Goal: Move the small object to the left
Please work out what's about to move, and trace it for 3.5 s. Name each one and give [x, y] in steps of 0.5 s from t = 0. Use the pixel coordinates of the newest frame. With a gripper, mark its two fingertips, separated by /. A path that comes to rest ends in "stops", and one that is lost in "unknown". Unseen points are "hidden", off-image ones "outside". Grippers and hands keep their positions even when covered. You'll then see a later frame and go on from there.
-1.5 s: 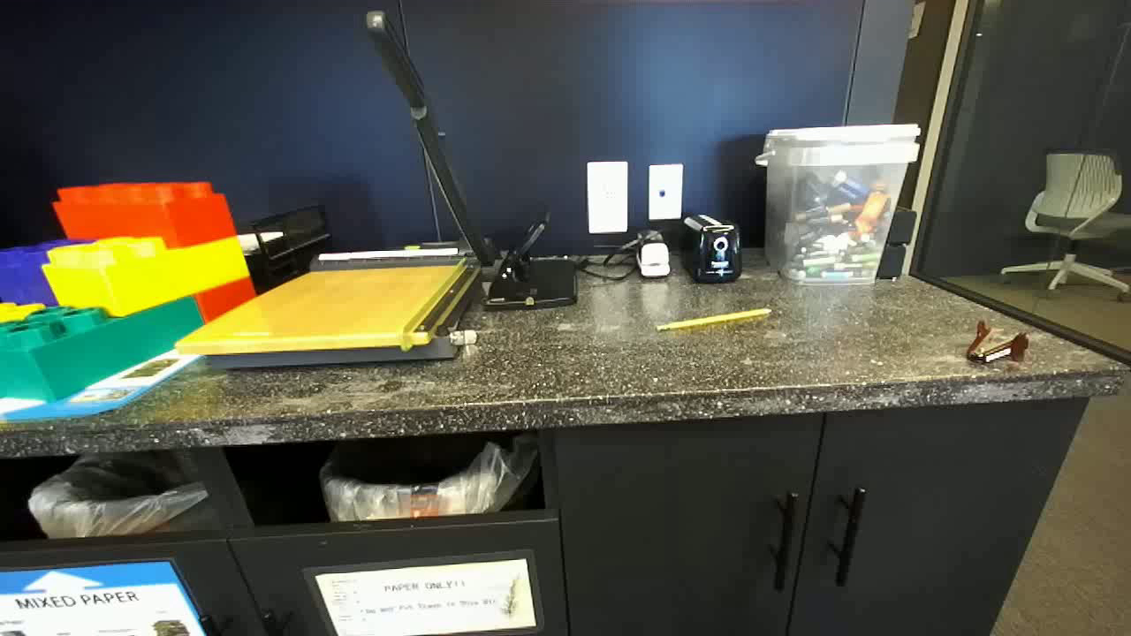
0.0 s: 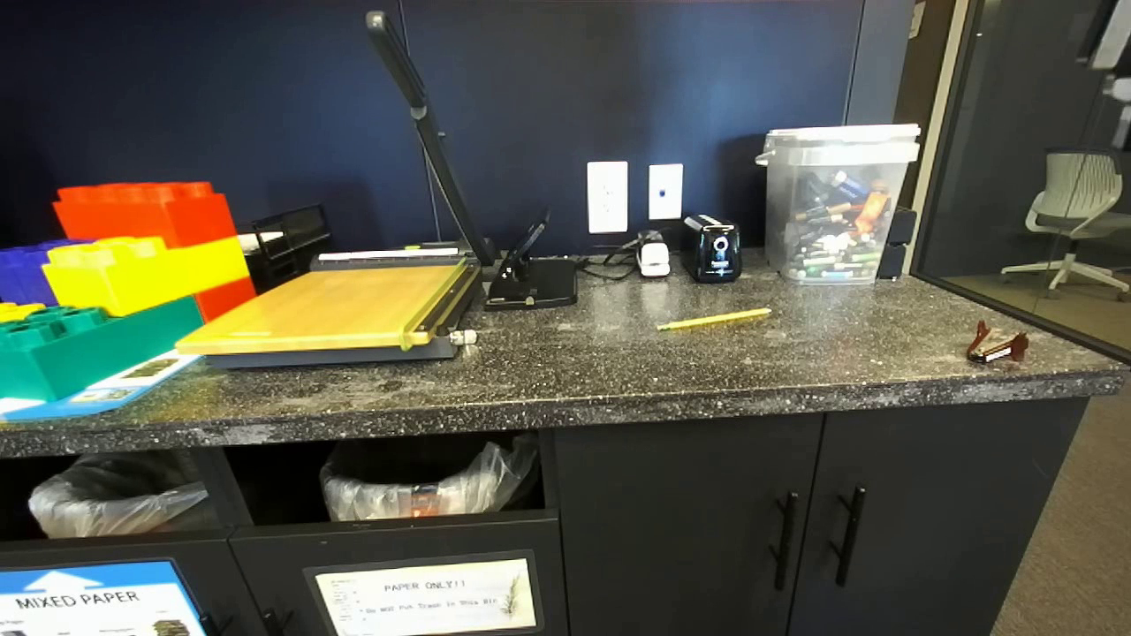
dark red staple remover: [997, 346] [997, 346] [997, 346] [988, 340] [956, 327] [875, 309] [819, 322] [764, 337]
gripper: outside outside/[996, 242] [1019, 314]/[930, 289] [982, 346]/[907, 320] [953, 332]/[919, 321] [874, 305]/[861, 301] [762, 332]/[750, 329] [735, 340]/[722, 337]

